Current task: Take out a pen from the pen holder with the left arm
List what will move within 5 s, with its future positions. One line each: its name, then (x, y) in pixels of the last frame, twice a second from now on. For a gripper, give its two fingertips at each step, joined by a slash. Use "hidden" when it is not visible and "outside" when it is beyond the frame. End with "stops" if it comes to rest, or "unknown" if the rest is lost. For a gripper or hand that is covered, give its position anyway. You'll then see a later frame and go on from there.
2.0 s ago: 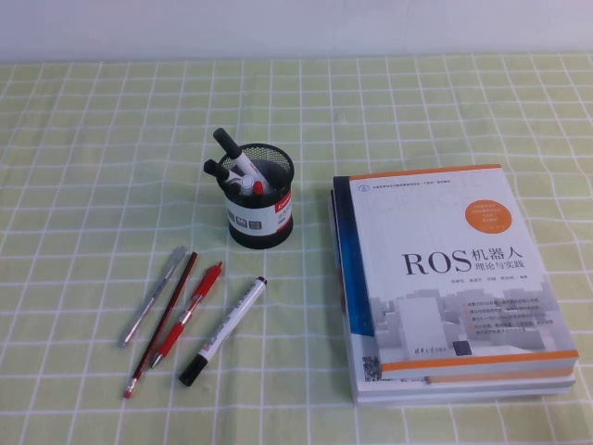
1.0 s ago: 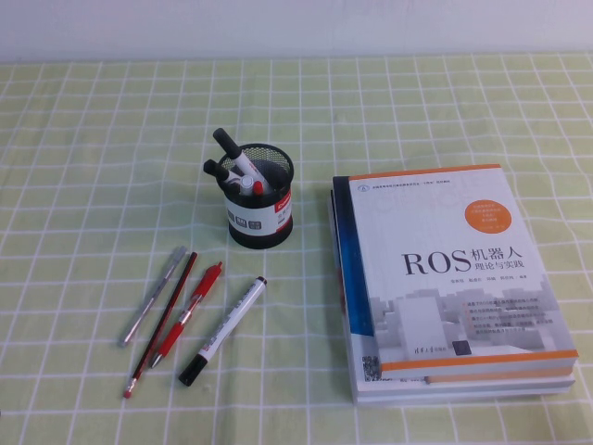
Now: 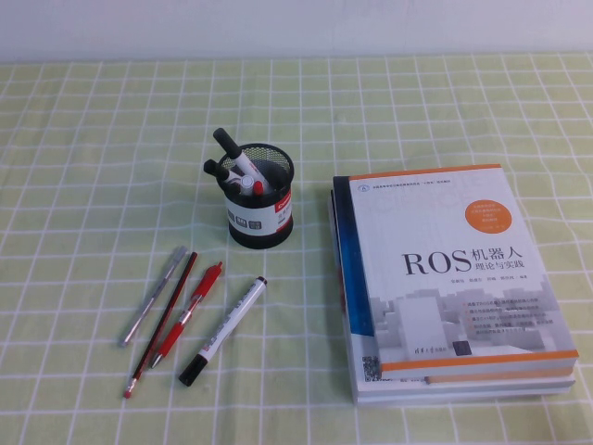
robot's left gripper: outside (18, 277)/(18, 277) (85, 201)/(85, 201) (192, 137)/(198, 137) (211, 113)/(243, 105) (214, 127)/(244, 117) (213, 137)/(241, 123) (212, 135)/(238, 123) (217, 133)/(235, 123) (219, 131)/(232, 124) (223, 129)/(229, 126)

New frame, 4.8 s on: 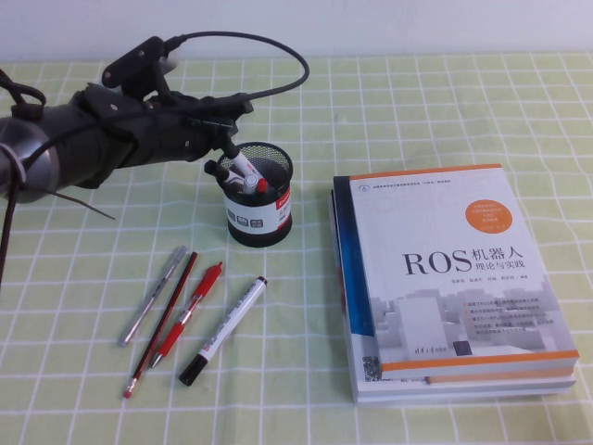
white marker with black cap: (246, 169) (245, 159) (238, 132) (205, 121) (117, 178) (107, 248) (101, 273) (113, 293) (118, 304) (123, 296) (112, 284)
robot's left gripper: (223, 129)/(229, 126) (219, 109)/(225, 107) (209, 50)/(216, 48) (203, 41)/(211, 42) (124, 101)/(132, 104) (133, 182)/(140, 185) (125, 203)/(132, 206) (148, 233)/(155, 236) (151, 241)/(157, 244) (159, 248)/(164, 251) (164, 233)/(182, 241)

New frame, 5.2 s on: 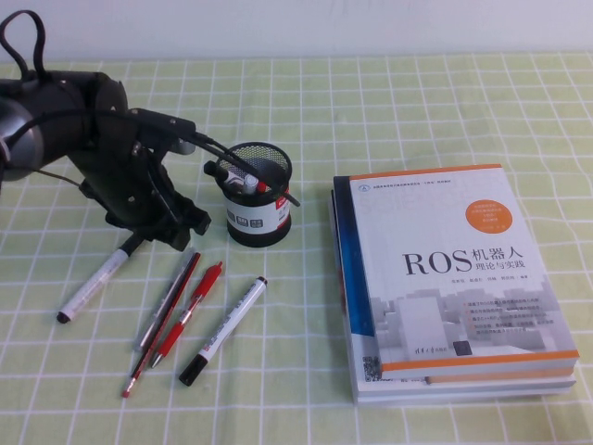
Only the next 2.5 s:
white marker with black cap: (101, 277) (85, 268) (71, 261) stops
robot's left gripper: (158, 234)/(181, 242) (160, 218)/(161, 218) (86, 279)/(86, 279) (63, 307)/(64, 307) outside outside

